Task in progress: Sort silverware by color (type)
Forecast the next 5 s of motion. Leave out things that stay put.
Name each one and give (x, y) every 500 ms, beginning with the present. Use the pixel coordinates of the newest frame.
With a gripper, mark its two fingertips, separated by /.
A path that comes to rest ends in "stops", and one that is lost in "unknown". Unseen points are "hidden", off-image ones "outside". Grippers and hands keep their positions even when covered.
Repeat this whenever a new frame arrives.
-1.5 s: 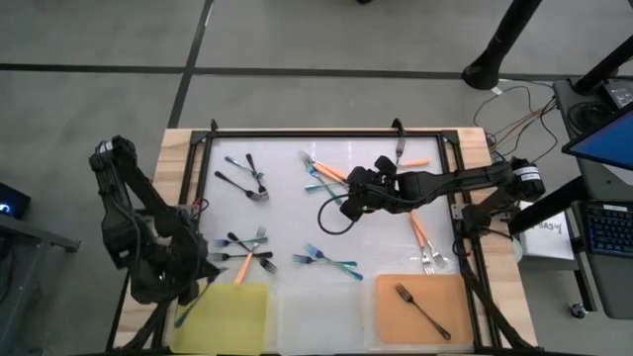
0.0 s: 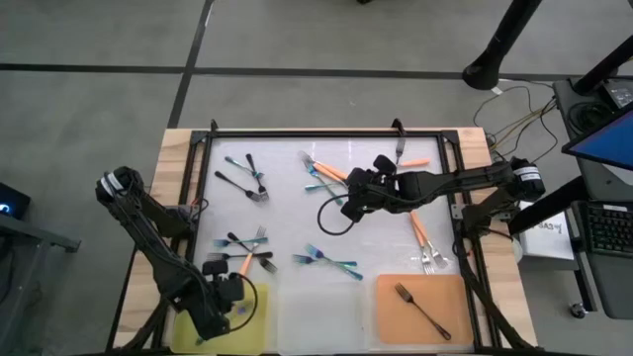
orange-handled fork: (404, 164) (404, 164) (404, 164) (404, 164) (404, 164) (404, 164) (404, 164) (404, 164) (406, 165) (404, 159) (397, 150)
robot's left gripper: (232, 304)/(233, 306) (255, 276)/(257, 283) (267, 213)/(272, 218) (271, 194)/(276, 198) (270, 185)/(275, 189) (270, 186)/(275, 190) (270, 186)/(275, 190) (270, 186)/(275, 190) (270, 186)/(276, 190) (270, 183)/(275, 187) (313, 187)/(318, 193)
robot's right gripper: (351, 183)/(354, 178) (367, 177)/(370, 172) (393, 165)/(396, 160) (411, 158)/(414, 154) (413, 171)/(414, 164) (406, 165)/(407, 158) (401, 166)/(402, 160) (400, 168)/(401, 162) (403, 168)/(403, 167) (404, 158)/(404, 157) (380, 148)/(380, 147)

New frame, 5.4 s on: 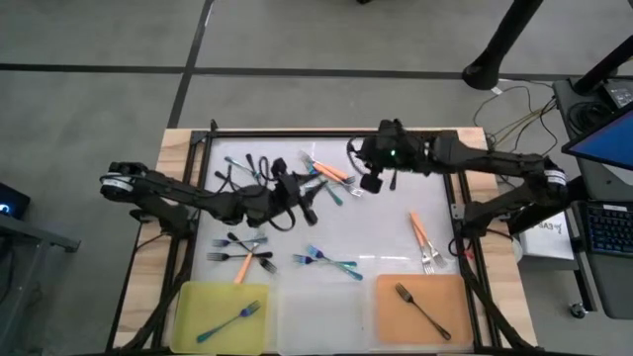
orange-handled fork: hidden hidden (335, 171) (335, 173) (332, 175) (328, 173) (331, 201) (331, 260) (329, 292) (328, 306) (320, 309)
robot's left gripper: (323, 172)/(327, 178) (316, 155)/(320, 160) (311, 152)/(316, 157) (315, 151)/(319, 157) (316, 152)/(316, 152) (313, 152)/(313, 152) (325, 183)/(325, 183) (320, 247)/(320, 247) (325, 282)/(325, 282) (325, 297)/(325, 297) (323, 300)/(326, 307)
robot's right gripper: (356, 155)/(357, 154) (328, 156)/(328, 155) (326, 152)/(327, 151) (322, 157)/(322, 156) (323, 158)/(323, 157) (325, 164)/(329, 156) (360, 168)/(365, 161) (370, 181)/(375, 175) (367, 193)/(371, 187) (370, 194)/(374, 188) (372, 196)/(376, 190)

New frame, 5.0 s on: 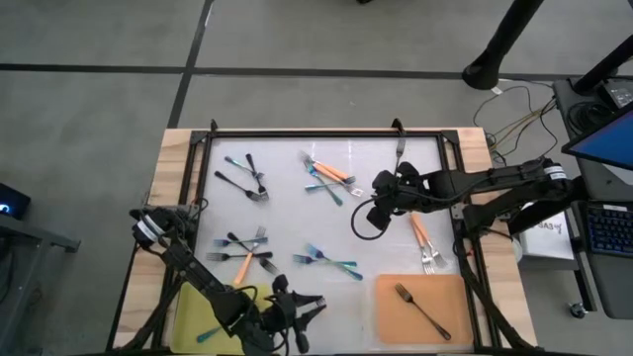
orange-handled fork: (320, 309) (327, 328) (332, 325) (337, 319) stops
robot's left gripper: (323, 300)/(326, 307) (332, 311)/(332, 312) (337, 298)/(337, 298) (336, 293)/(336, 293) (324, 266)/(324, 266) (320, 235)/(320, 235) (342, 251)/(342, 251) (324, 224)/(324, 224) (300, 214)/(300, 214) (298, 205)/(298, 209) (304, 201)/(304, 209)
robot's right gripper: (372, 196)/(376, 190) (372, 196)/(376, 190) (372, 196)/(376, 190) (375, 196)/(380, 190) (406, 203)/(411, 198) (419, 215)/(423, 210) (420, 219)/(424, 214) (420, 219)/(425, 214) (413, 223)/(417, 218) stops

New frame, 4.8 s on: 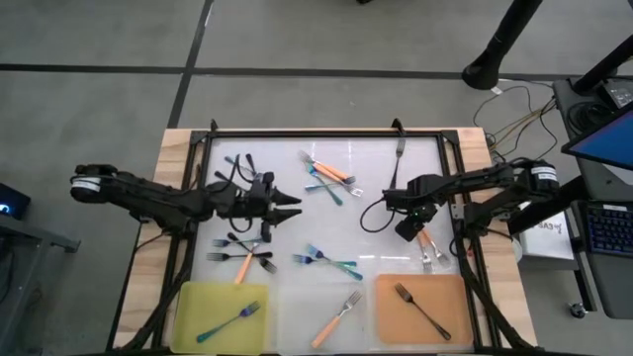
orange-handled fork: (429, 239) (430, 238) (412, 224) (356, 188) (325, 192) (315, 194) (312, 206) (309, 238) (307, 270) (310, 291) (315, 311)
robot's left gripper: (302, 202)/(302, 210) (304, 201)/(304, 207) (305, 206)/(305, 213) (316, 208)/(316, 215) (319, 190)/(322, 196) (316, 184)/(320, 190) (315, 189)/(315, 190) (313, 192)/(313, 193) (320, 266)/(320, 267) (321, 317)/(320, 318) (316, 317)/(316, 321)
robot's right gripper: (417, 226)/(422, 221) (415, 224)/(417, 222) (400, 211)/(402, 208) (342, 177)/(344, 174) (317, 183)/(319, 180) (305, 188)/(307, 184) (308, 188)/(310, 184) (326, 197)/(330, 184) (365, 195)/(370, 182) (377, 201)/(384, 190) (386, 206)/(394, 195)

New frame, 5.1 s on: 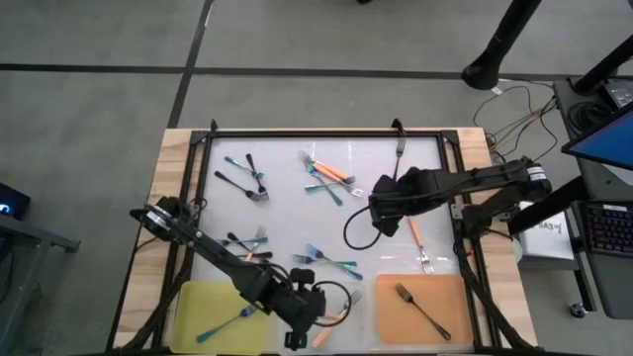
orange-handled fork: (315, 314) (327, 303) stops
orange-handled fork: (420, 243) (420, 243) (421, 243) (421, 243) (421, 242) (406, 227) (386, 208) (366, 191) (349, 184) (339, 182) (339, 182)
robot's left gripper: (317, 314)/(317, 320) (324, 305)/(324, 317) (318, 268)/(318, 281) (313, 249)/(316, 261) (312, 240)/(316, 253) (308, 234)/(313, 245) (310, 217)/(314, 226) (347, 195)/(350, 203) (342, 178)/(347, 185) (338, 166)/(344, 172) (341, 168)/(343, 170)
robot's right gripper: (388, 208)/(395, 197) (402, 214)/(409, 205) (409, 224)/(417, 215) (408, 225)/(415, 217) (409, 228)/(415, 220) (408, 223)/(409, 221) (367, 194)/(369, 191) (356, 178)/(357, 175) (340, 172)/(341, 169) (332, 171)/(334, 167) (334, 170)/(335, 166)

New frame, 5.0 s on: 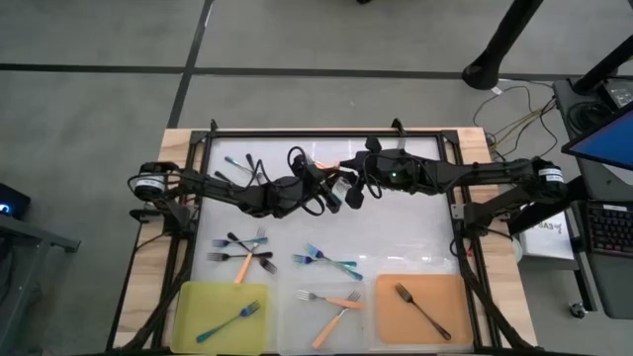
orange-handled fork: (339, 182) (344, 210) (316, 282) (308, 293) (307, 310) (318, 308) (324, 313) (326, 327) stops
robot's left gripper: (341, 168)/(343, 170) (350, 202)/(351, 204) (327, 275)/(326, 278) (321, 283)/(321, 286) (319, 303)/(319, 305) (327, 300)/(325, 307) (346, 292)/(341, 302) (353, 271)/(351, 283) (338, 257)/(338, 270) (323, 223)/(325, 235) (298, 193)/(303, 205)
robot's right gripper: (334, 170)/(335, 166) (367, 179)/(374, 166) (391, 187)/(397, 177) (395, 195)/(402, 186) (397, 197)/(404, 187) (398, 194)/(404, 184) (398, 194)/(404, 184) (398, 181)/(407, 174) (393, 170)/(403, 167) (391, 165)/(399, 162) (395, 164)/(395, 164)

